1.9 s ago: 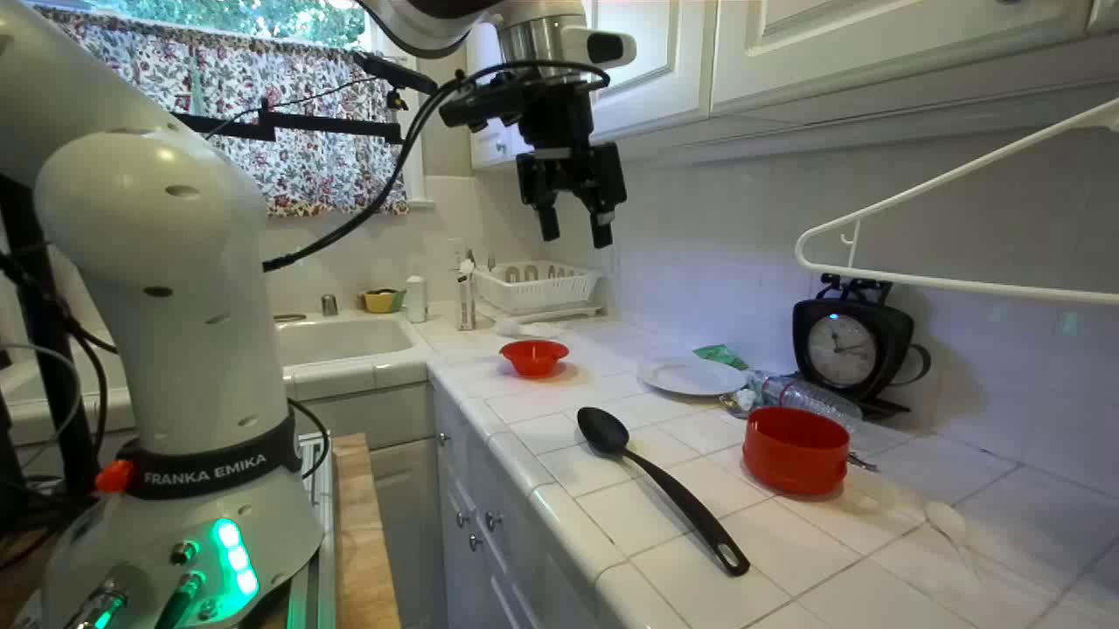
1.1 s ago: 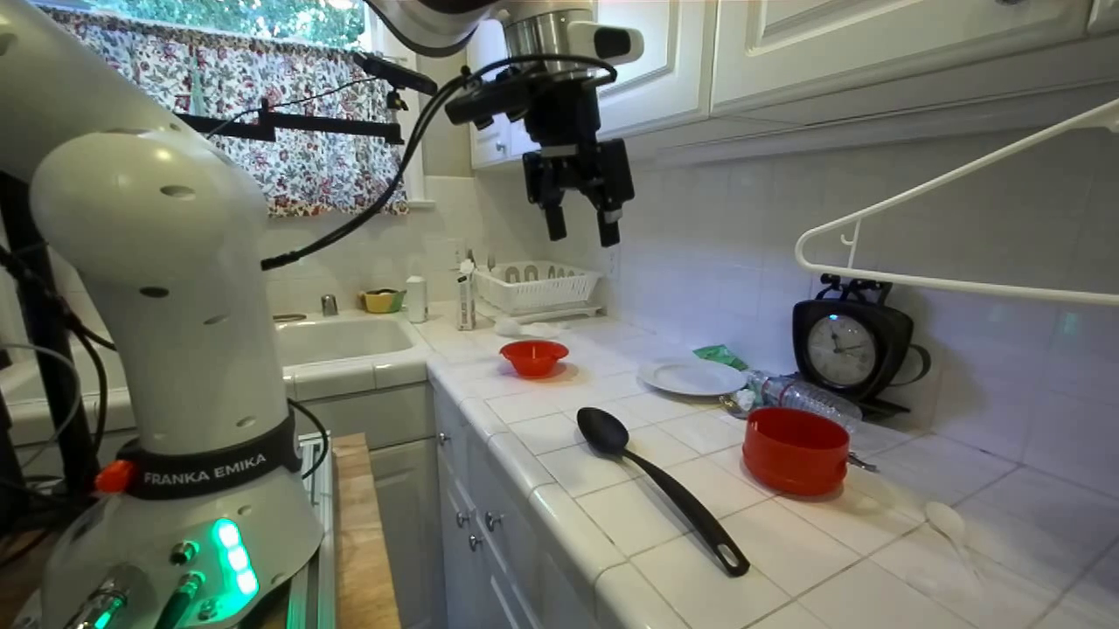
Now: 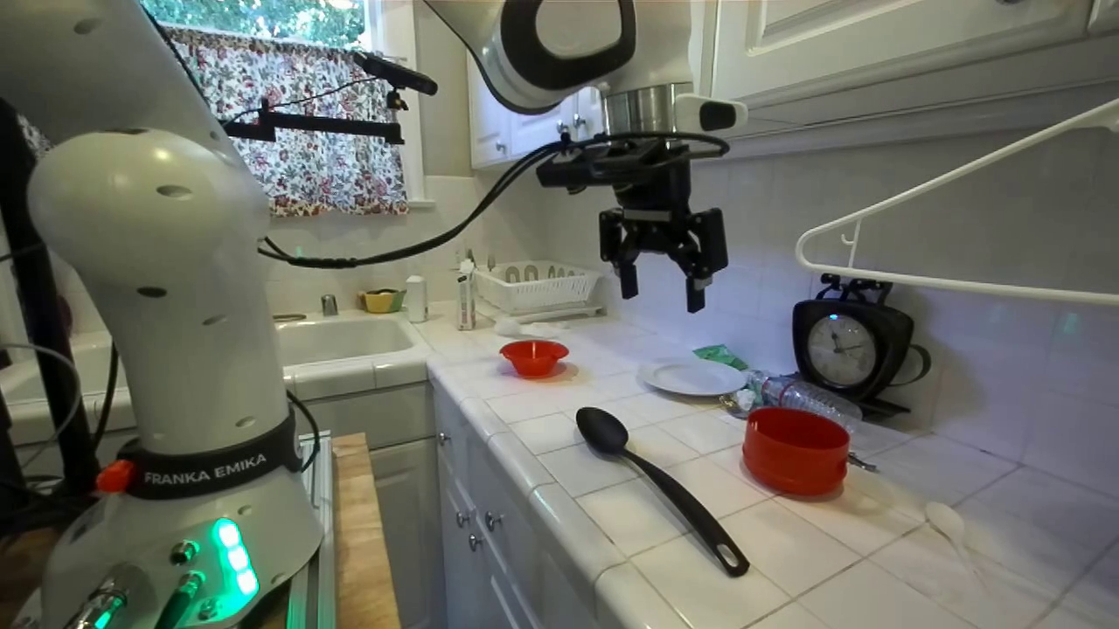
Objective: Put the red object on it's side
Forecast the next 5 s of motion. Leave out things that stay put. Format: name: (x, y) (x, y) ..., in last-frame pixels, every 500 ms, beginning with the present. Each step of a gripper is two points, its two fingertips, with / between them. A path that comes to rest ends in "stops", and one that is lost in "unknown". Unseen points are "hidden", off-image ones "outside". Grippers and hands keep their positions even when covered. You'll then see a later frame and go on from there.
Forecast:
gripper: (696, 310)/(635, 298) (698, 309)/(637, 297) (737, 307)/(670, 298) (731, 340)/(667, 326) (770, 380)/(698, 373) (768, 398)/(698, 395) (767, 405)/(698, 408) (742, 403)/(678, 404) (741, 405)/(678, 402) (751, 412)/(687, 407) (747, 414)/(684, 410)

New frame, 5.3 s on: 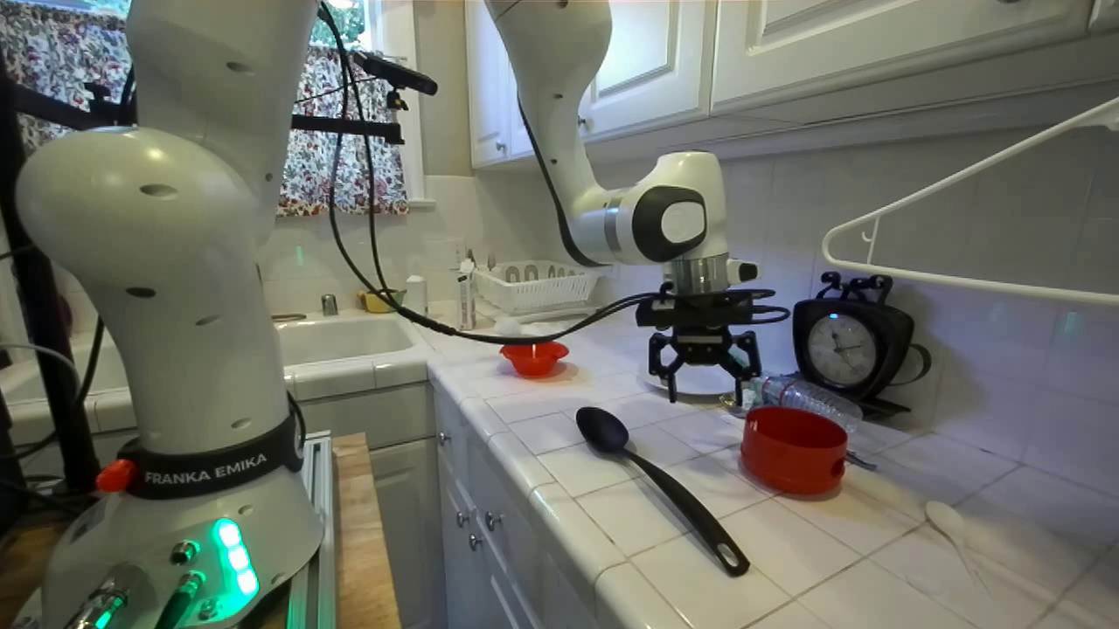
red pot: (794, 451) (794, 451) (778, 448) (761, 444) (746, 441) (725, 433) (711, 429) stops
gripper: (737, 403)/(677, 400) (750, 402)/(688, 404) (730, 423)/(668, 413) (713, 421)/(654, 408) (707, 421)/(648, 412) (689, 411)/(638, 403) (675, 411)/(643, 407) (738, 417)/(675, 408) (699, 388)/(644, 383) (681, 389)/(628, 384) (687, 388)/(633, 383)

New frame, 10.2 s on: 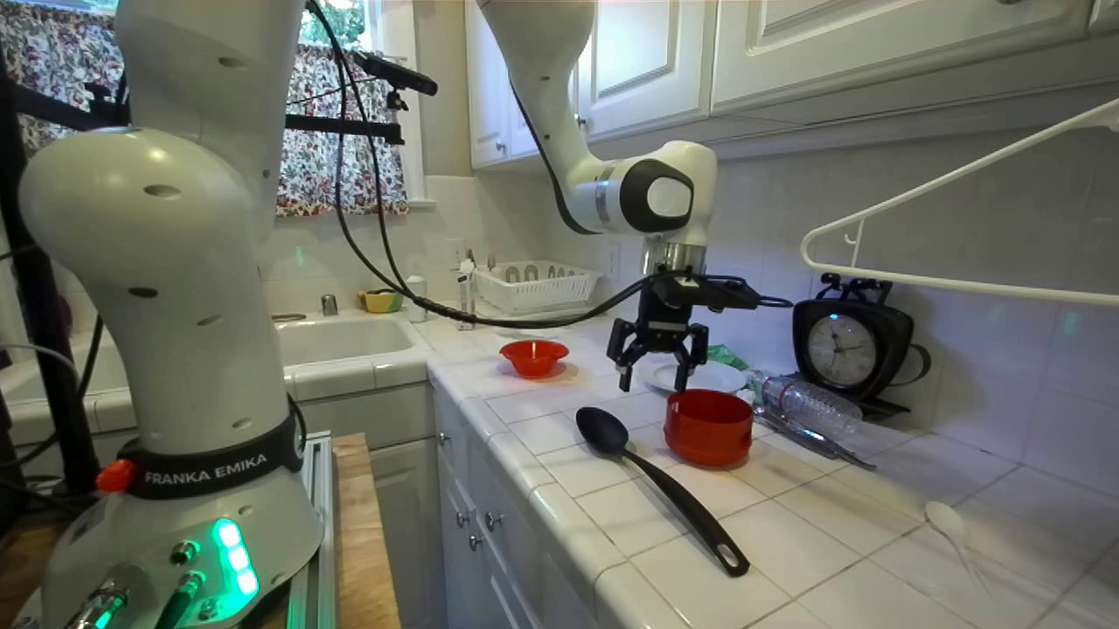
red pot: (708, 428) (709, 419) (700, 412) (692, 415) (691, 416) (691, 416) (689, 416) (688, 415) (686, 412) stops
gripper: (679, 390)/(628, 390) (672, 395)/(622, 394) (661, 407)/(612, 404) (654, 414)/(602, 408) (680, 387)/(627, 387) (683, 374)/(632, 377) (678, 382)/(627, 384) (675, 386)/(625, 387) (673, 382)/(623, 384) (666, 384)/(618, 386) (664, 387)/(616, 389)

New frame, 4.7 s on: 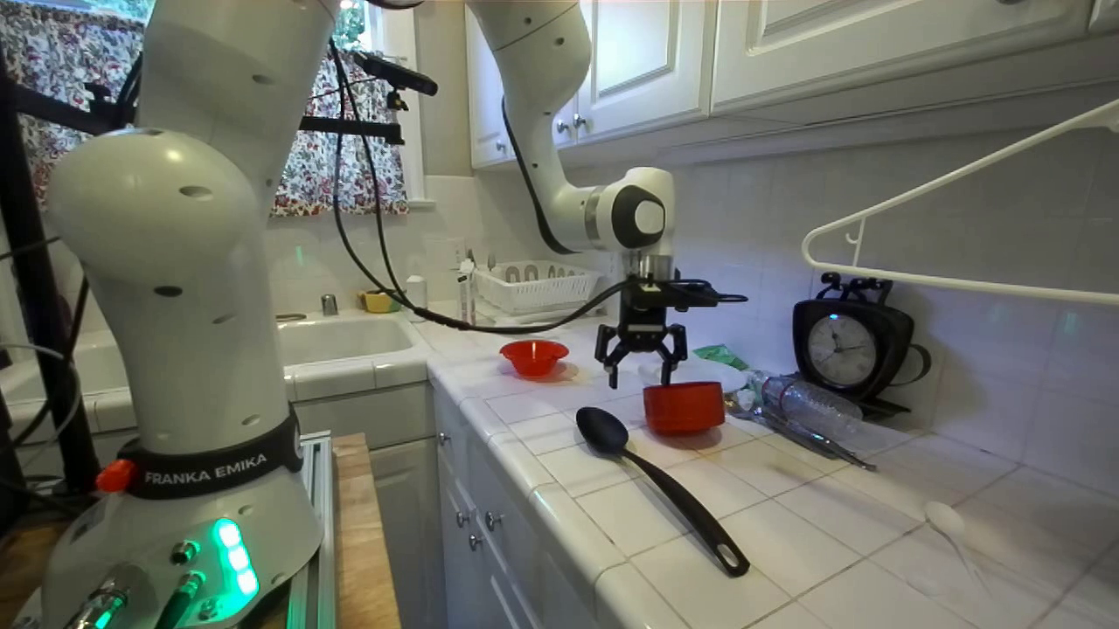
red pot: (684, 409) (686, 401) (689, 393) (666, 388) (656, 402) (660, 401) (664, 400) (664, 400) (671, 406) (688, 420) (696, 426)
gripper: (665, 385)/(616, 387) (663, 391)/(615, 393) (658, 396)/(612, 399) (657, 397)/(612, 401) (657, 394)/(613, 400) (670, 373)/(625, 380) (674, 359)/(629, 367) (658, 365)/(613, 367) (650, 374)/(605, 372) (671, 391)/(623, 388) (686, 396)/(637, 394)

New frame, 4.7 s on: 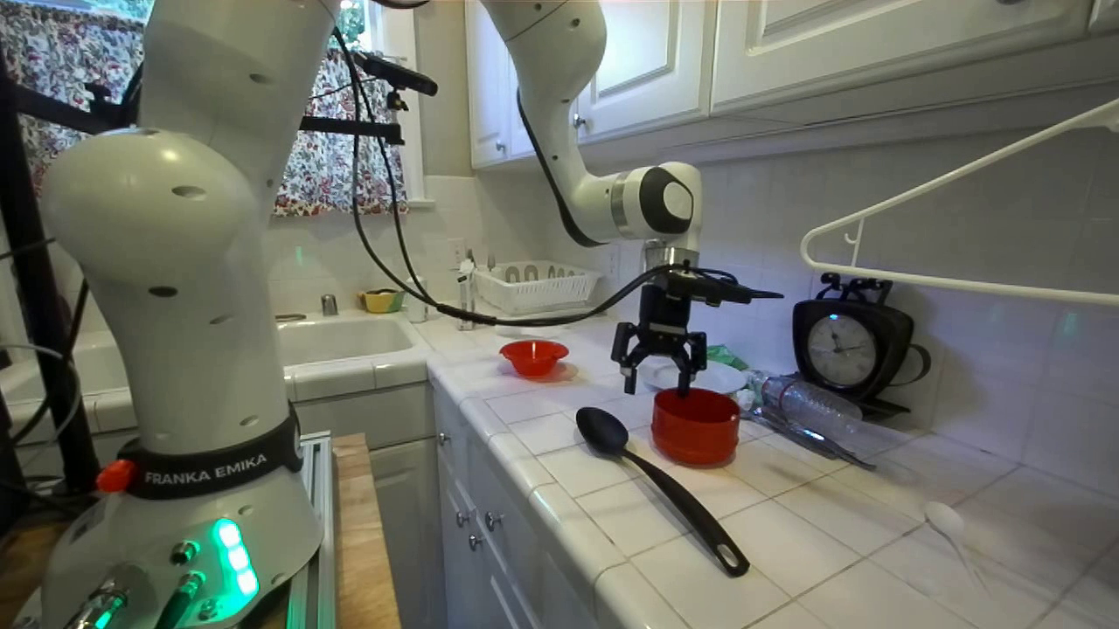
red pot: (696, 426) (696, 426) (696, 426) (699, 419) (702, 412) (704, 406) (701, 402) (696, 402) stops
gripper: (682, 396)/(633, 393) (694, 386)/(644, 386) (696, 384)/(646, 386) (691, 391)/(641, 392) (681, 396)/(631, 395) (674, 404)/(624, 402) (670, 409)/(619, 406) (669, 410)/(618, 408) (664, 418)/(610, 415) stops

